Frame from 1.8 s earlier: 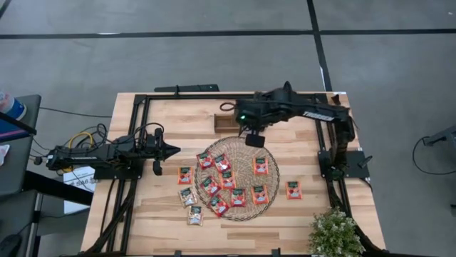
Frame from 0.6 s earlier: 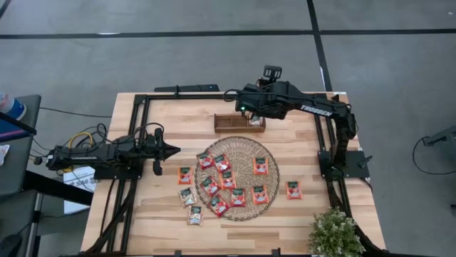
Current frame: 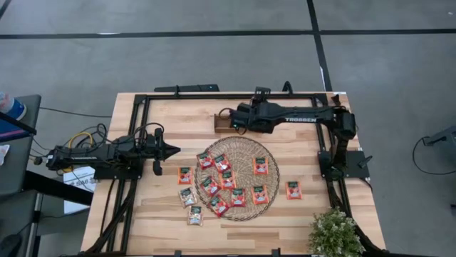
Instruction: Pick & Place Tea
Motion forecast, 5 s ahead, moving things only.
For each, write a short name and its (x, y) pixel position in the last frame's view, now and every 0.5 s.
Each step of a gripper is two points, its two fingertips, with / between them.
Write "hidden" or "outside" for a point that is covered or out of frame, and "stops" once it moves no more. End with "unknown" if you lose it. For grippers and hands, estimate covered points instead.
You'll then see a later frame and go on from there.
robot's right gripper: (259, 101)/(259, 101) (259, 107)/(259, 107) (256, 108)/(256, 108) (257, 111)/(257, 111) (257, 111)/(257, 111) (258, 110)/(258, 110) (260, 109)/(260, 109) (260, 110)/(260, 110) (259, 113)/(259, 111) (260, 113)/(260, 110) (260, 108)/(260, 105)

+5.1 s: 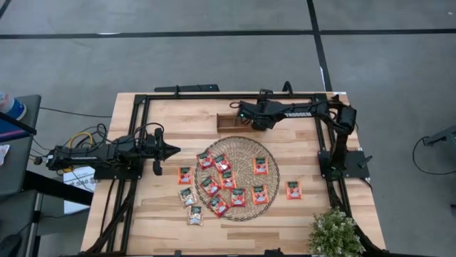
robot's left gripper: (181, 150)/(181, 150) (181, 150)/(181, 150) (181, 150)/(181, 150) (181, 150)/(181, 150) (181, 150)/(181, 150) (181, 150)/(181, 150) (180, 149)/(180, 149) (177, 137)/(177, 138) (192, 147)/(192, 148) (187, 178)/(187, 179) (180, 201)/(180, 201)
robot's right gripper: (261, 105)/(262, 102) (262, 106)/(262, 103) (262, 109)/(262, 106) (265, 112)/(266, 109) (265, 107)/(265, 105) (278, 130)/(279, 128) (289, 134)/(290, 132) (297, 127)/(298, 125) (300, 124)/(301, 123) (299, 130)/(300, 129) (299, 133)/(299, 131)

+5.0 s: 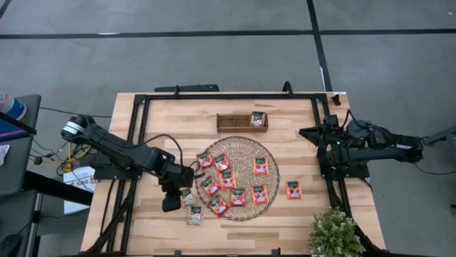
robot's left gripper: (180, 201)/(180, 201) (189, 196)/(189, 196) (187, 193)/(188, 195) (188, 192)/(190, 197) (185, 192)/(187, 197) stops

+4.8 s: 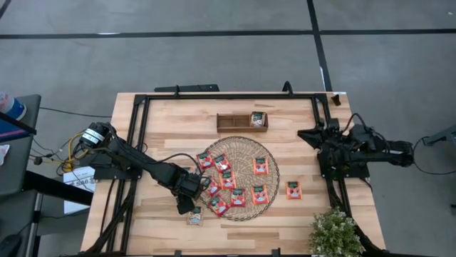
robot's left gripper: (185, 193)/(186, 199) (181, 190)/(183, 196) (184, 191)/(186, 196) (184, 193)/(185, 196) (184, 194)/(184, 194) (184, 193)/(184, 193) (187, 174)/(187, 174) (202, 149)/(202, 149) (211, 143)/(211, 143) (228, 118)/(228, 118) (244, 109)/(244, 109)

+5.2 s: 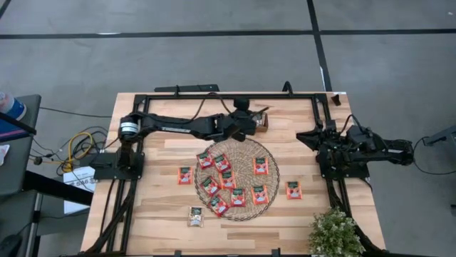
robot's left gripper: (252, 111)/(252, 111) (262, 108)/(262, 108) (260, 111)/(260, 111) (260, 113)/(260, 113) (261, 115)/(261, 115) (262, 116)/(262, 116) (259, 117)/(259, 117) (259, 118)/(259, 118) (259, 117)/(259, 117) stops
robot's right gripper: (296, 137)/(296, 135) (296, 137)/(296, 135) (296, 134)/(296, 133) (285, 132)/(287, 130) (277, 126)/(282, 120) (268, 124)/(272, 117) (261, 123)/(266, 116) (263, 120)/(264, 117) stops

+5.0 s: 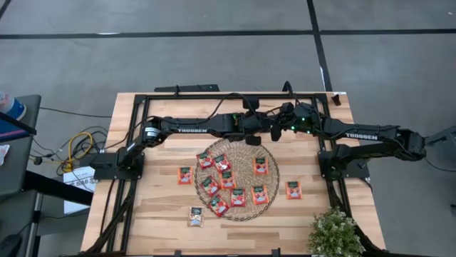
robot's left gripper: (260, 114)/(260, 114) (256, 109)/(256, 109) (240, 120)/(240, 120) (228, 124)/(228, 124) (217, 127)/(217, 127) (204, 132)/(204, 132) (207, 132)/(207, 132) (206, 127)/(206, 127) stops

